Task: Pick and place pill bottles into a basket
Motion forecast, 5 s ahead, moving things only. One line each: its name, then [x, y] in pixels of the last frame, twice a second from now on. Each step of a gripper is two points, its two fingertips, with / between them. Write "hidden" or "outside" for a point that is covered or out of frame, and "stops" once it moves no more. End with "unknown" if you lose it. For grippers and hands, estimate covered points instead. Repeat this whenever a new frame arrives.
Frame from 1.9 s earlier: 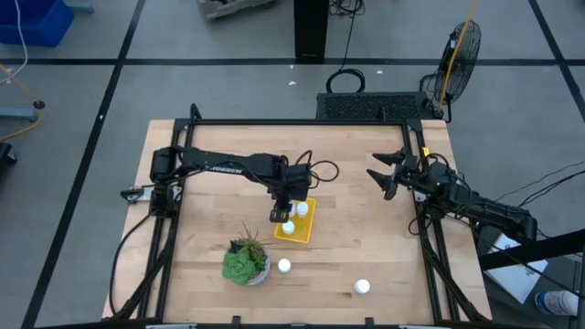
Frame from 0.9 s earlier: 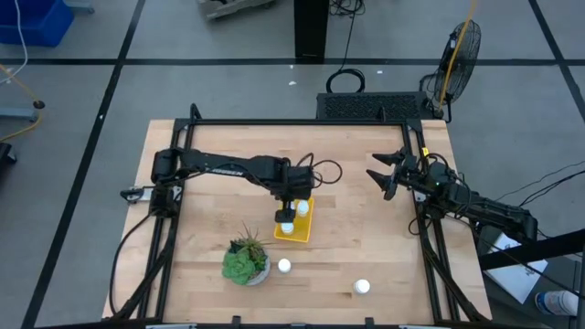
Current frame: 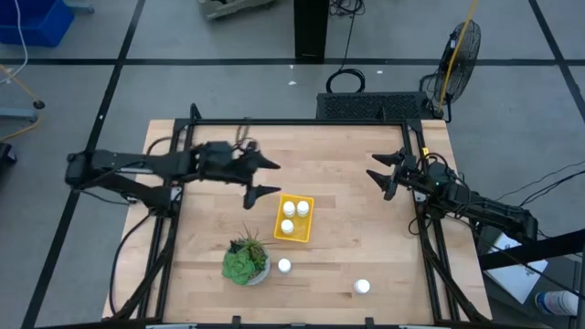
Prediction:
robot's left gripper: [281, 166]/[282, 187] [253, 167]/[255, 185] [243, 168]/[246, 182] [242, 170]/[245, 184] [241, 174]/[243, 188] [238, 169]/[240, 184] [229, 164]/[232, 178] [226, 161]/[230, 174] stops
robot's right gripper: [368, 170]/[373, 156] [368, 180]/[368, 166] [347, 199]/[346, 181] [343, 232]/[345, 212] [351, 236]/[354, 219] [350, 235]/[354, 218] [350, 239]/[355, 223] [364, 265]/[369, 250] [360, 286]/[367, 272] [361, 290]/[369, 277] [361, 291]/[368, 278]

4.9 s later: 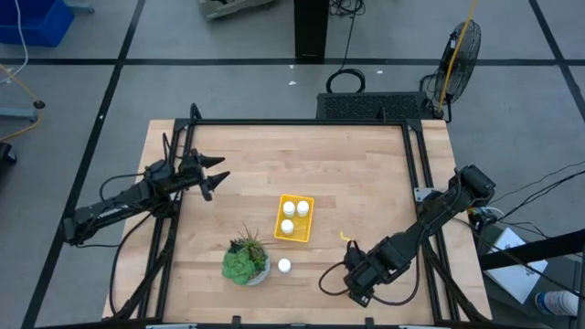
robot's right gripper: [360, 290]/[367, 277] [360, 291]/[367, 278] [369, 290]/[375, 277] [362, 290]/[369, 276] [365, 292]/[372, 277] [359, 295]/[366, 280] [361, 296]/[367, 281] [358, 295]/[364, 280] [357, 290]/[360, 280] [345, 271]/[348, 261] [326, 224]/[329, 215]

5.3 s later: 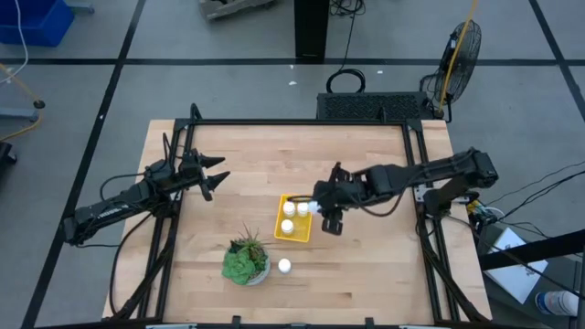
white pill bottle: [315, 207] [303, 208] [298, 220] [298, 219] [301, 222] [305, 222] [305, 220] [305, 219] [305, 218] [302, 213] [299, 207]
robot's right gripper: [318, 209]/[320, 200] [306, 208]/[306, 199] [299, 220]/[299, 211] [300, 219]/[300, 210] [301, 223]/[301, 214] [304, 222]/[304, 213] [303, 220]/[303, 212] [304, 219]/[304, 210] [304, 220]/[305, 210] [301, 219]/[302, 210] [300, 209]/[301, 198]

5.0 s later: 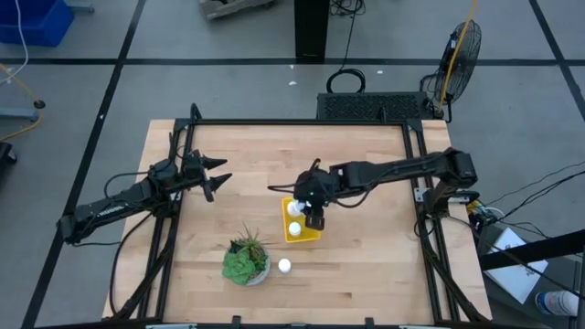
white pill bottle: [299, 207] [303, 214] [307, 219] [311, 224] stops
robot's right gripper: [300, 209]/[301, 198] [306, 216]/[307, 205] [307, 218]/[308, 208] [311, 226]/[312, 217] [309, 227]/[310, 218] [308, 229]/[310, 216] [308, 228]/[310, 215] [307, 221]/[310, 206] [323, 183]/[324, 164] [377, 166]/[381, 152] [374, 172]/[380, 160]

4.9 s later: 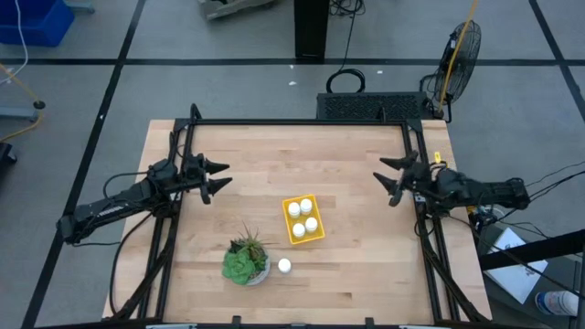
robot's left gripper: [230, 167]/[232, 179] [232, 170]/[233, 182] [253, 182]/[252, 200] [275, 209]/[270, 229] [279, 229]/[274, 248] [283, 239]/[277, 258] [288, 245]/[281, 263] [288, 247]/[283, 266] [287, 249]/[282, 268] [287, 252]/[280, 273] [289, 256]/[282, 274]
robot's right gripper: [377, 170]/[383, 158] [368, 179]/[373, 167] stops

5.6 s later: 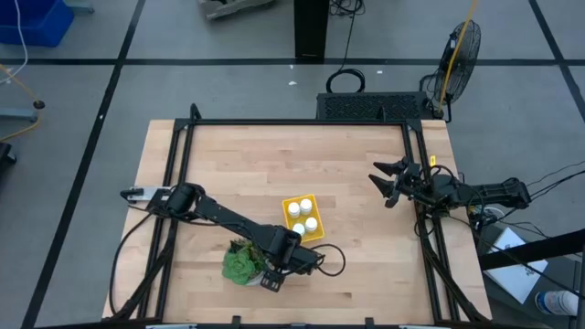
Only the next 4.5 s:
robot's left gripper: [287, 257]/[280, 275] [289, 256]/[283, 272] [288, 260]/[283, 270] [293, 254]/[287, 264] [296, 212]/[292, 222] [298, 200]/[294, 210] [299, 206]/[295, 215] stops

